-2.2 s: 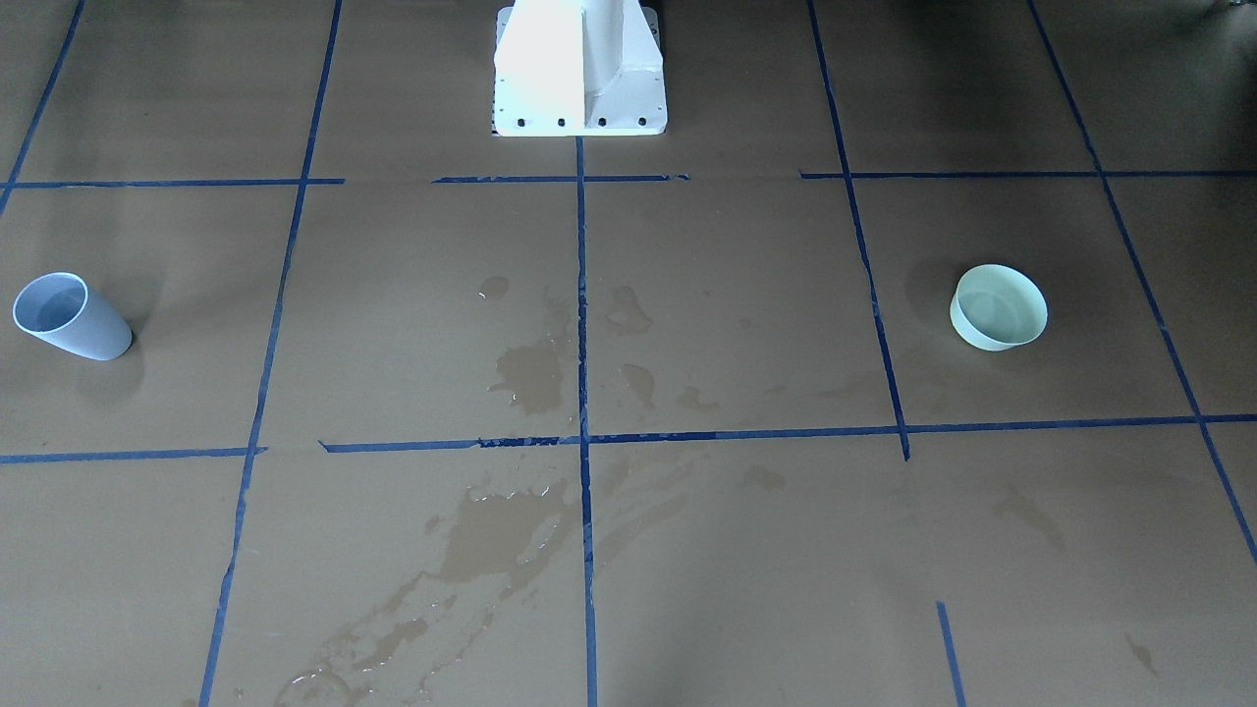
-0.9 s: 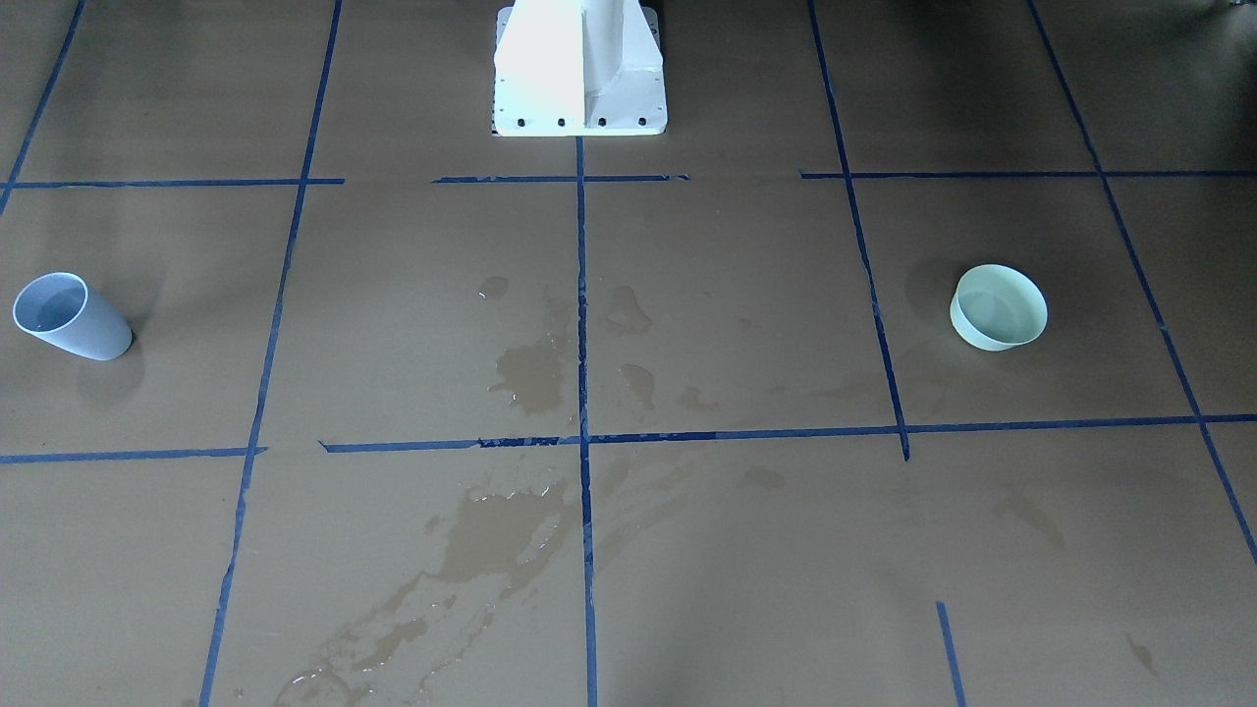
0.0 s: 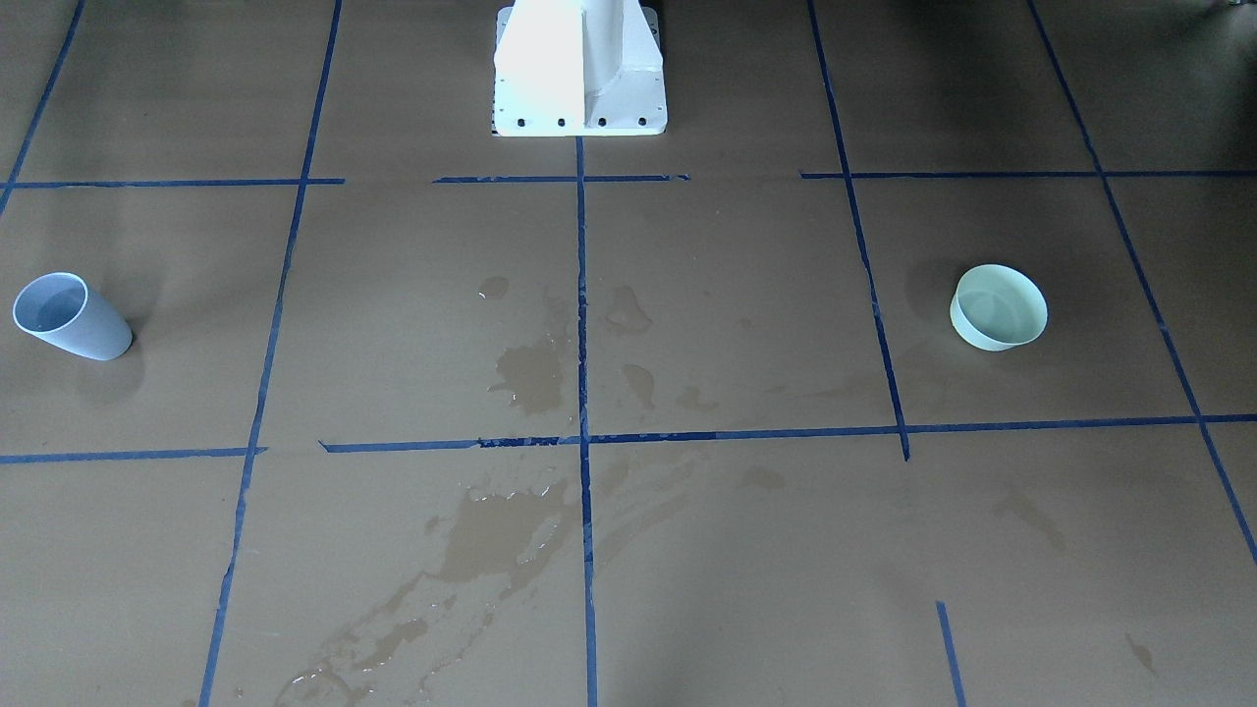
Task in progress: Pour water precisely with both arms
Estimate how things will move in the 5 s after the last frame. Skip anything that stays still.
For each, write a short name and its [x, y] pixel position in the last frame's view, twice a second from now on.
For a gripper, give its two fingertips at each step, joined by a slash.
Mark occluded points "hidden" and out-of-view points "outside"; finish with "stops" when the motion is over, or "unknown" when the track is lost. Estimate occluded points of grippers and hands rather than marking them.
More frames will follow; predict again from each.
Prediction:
pale green bowl: [998, 308] [998, 308] [998, 308] [998, 308] [998, 308] [998, 308] [972, 308] [852, 308] [733, 308] [646, 315] [593, 327]
robot's left gripper: outside outside/[1241, 189] [1226, 230]/[1160, 223] [1143, 263]/[1082, 262] [1091, 283]/[1031, 284] [1073, 302]/[1017, 303] [1047, 306]/[1014, 307] [1002, 312]/[1000, 312] [807, 320]/[805, 320] [664, 310]/[662, 310] [625, 326]/[623, 326]

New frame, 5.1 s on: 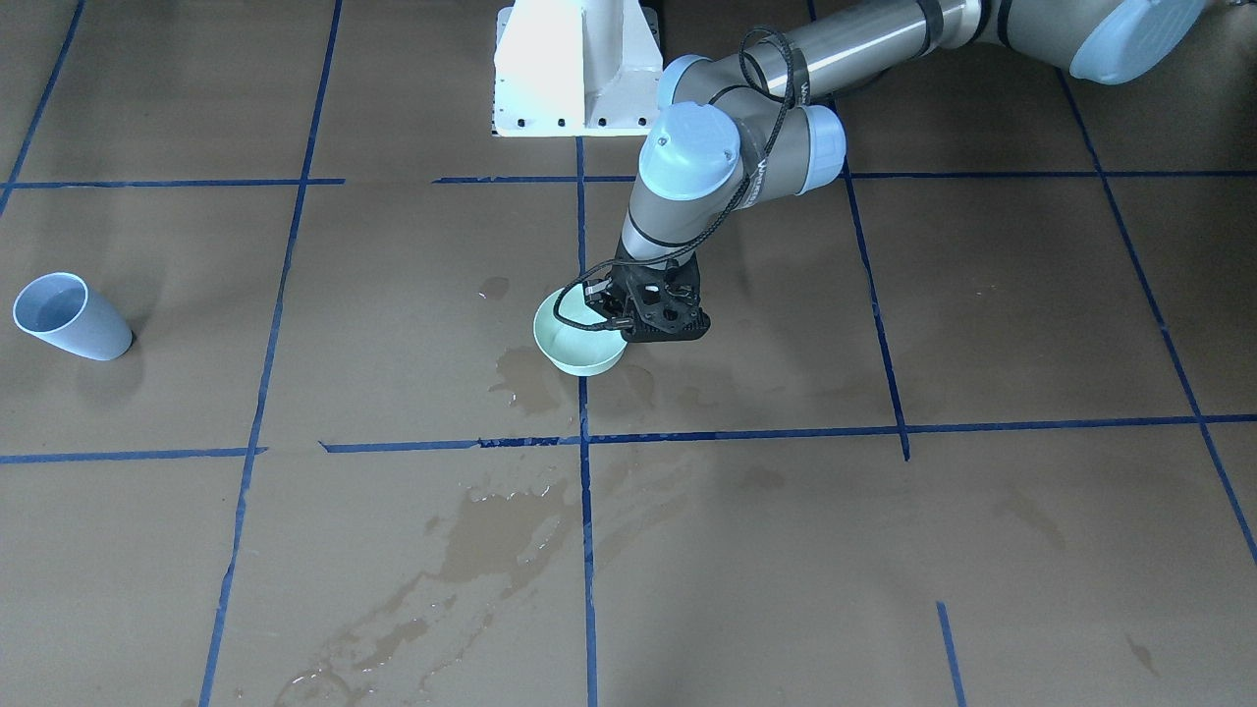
robot's left gripper: [623, 326]/[621, 326] [621, 327]/[619, 327] [620, 327]/[611, 327] [658, 299]/[590, 294] [698, 293]/[629, 284] [727, 301]/[658, 292] stops
robot's right gripper: outside outside outside outside outside [77, 220]/[2, 249] [111, 238]/[34, 258] [77, 230]/outside [63, 240]/outside [69, 248]/outside [81, 254]/outside

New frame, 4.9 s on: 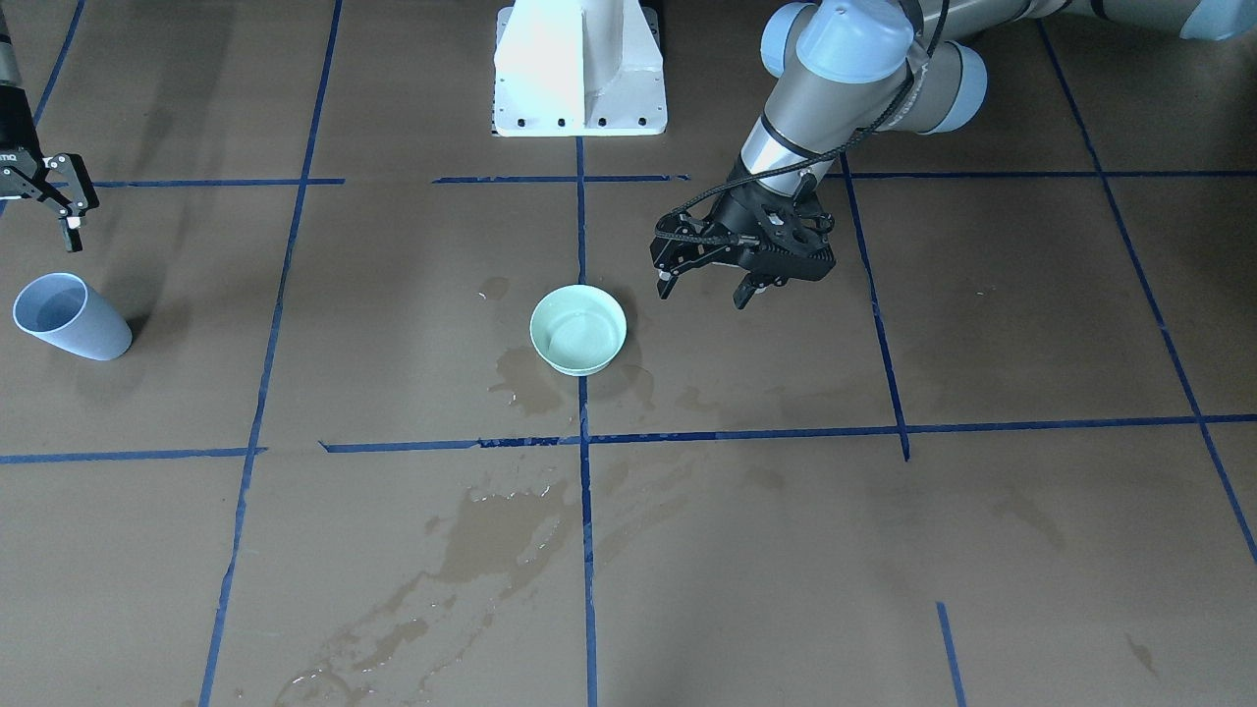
robot's right gripper: [81, 253]/outside [83, 260]/outside [101, 267]/[18, 274] [114, 277]/[33, 284] [129, 287]/[50, 294] [134, 290]/[55, 297] [124, 294]/[45, 301] [124, 305]/[45, 311] [121, 314]/[42, 319] stops

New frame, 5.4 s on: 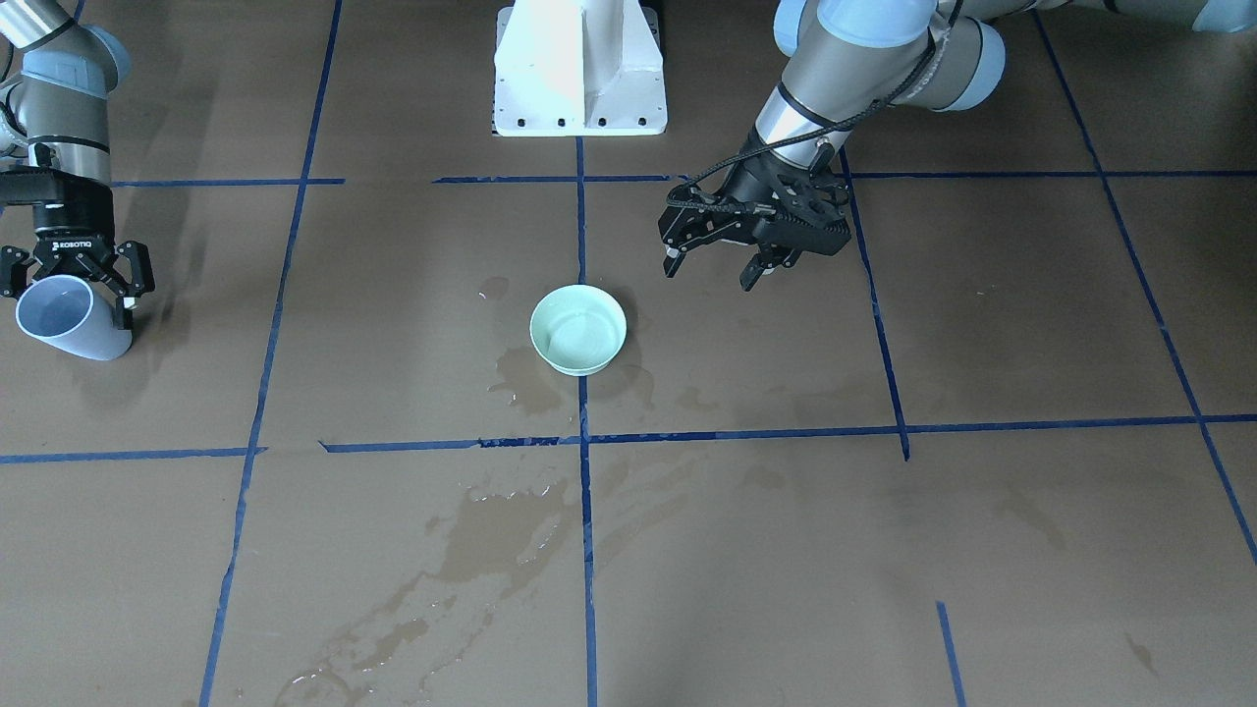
light blue cup: [73, 318] [71, 318] [71, 319] [71, 320] [74, 322] [133, 327] [235, 334] [318, 332] [384, 320] [450, 309] [488, 302]
robot's right gripper: [124, 328]/[44, 334] [125, 330]/[44, 336] [121, 331]/[41, 337] [115, 336]/[47, 341] [122, 337]/[49, 343] [200, 355]/[126, 362] [302, 345]/[227, 356] [431, 324]/[363, 337] [500, 306]/[437, 319] [517, 306]/[460, 315] [527, 308]/[480, 311]

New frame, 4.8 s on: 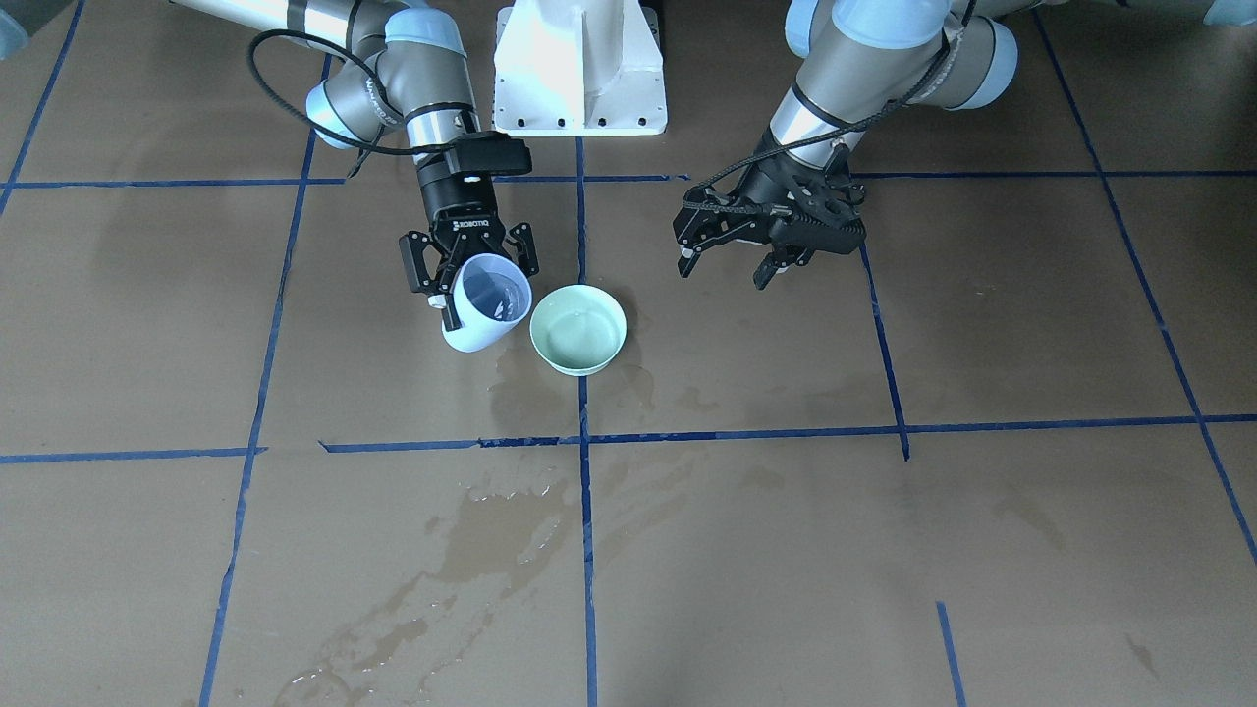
light blue cup: [485, 302] [491, 302] [497, 302] [500, 303] [495, 304] [491, 306] [488, 305] [491, 302] [499, 297] [483, 294] [443, 292]
robot's right gripper: [526, 307]/[473, 312] [528, 308]/[486, 309] [525, 307]/[490, 307] [522, 309]/[492, 307] [516, 311]/[488, 309] [512, 311]/[486, 307] [507, 313]/[485, 307] [510, 311]/[488, 304] [523, 305]/[488, 301] [535, 296]/[482, 297] [511, 293]/[448, 301]

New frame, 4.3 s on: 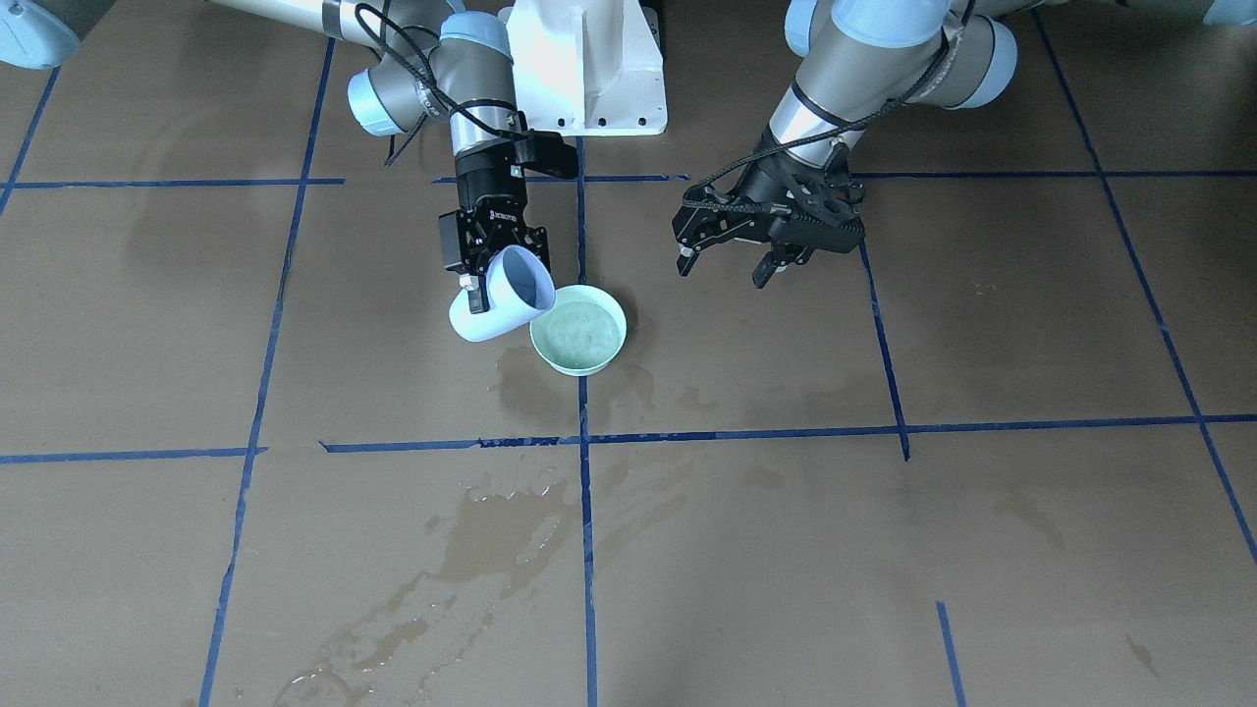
light blue cup: [503, 295] [462, 293] [422, 291] [286, 285] [167, 283] [116, 289] [75, 296] [75, 300] stops
robot's right gripper: [530, 301]/[486, 298] [531, 294]/[472, 299] [467, 296]/[403, 305] [340, 299]/[272, 306] [182, 290]/[110, 295] [130, 303]/[60, 309] [117, 312]/[48, 317] [110, 321]/[43, 325] [121, 329]/[56, 333] [121, 322]/[47, 329] [113, 313]/[39, 323]

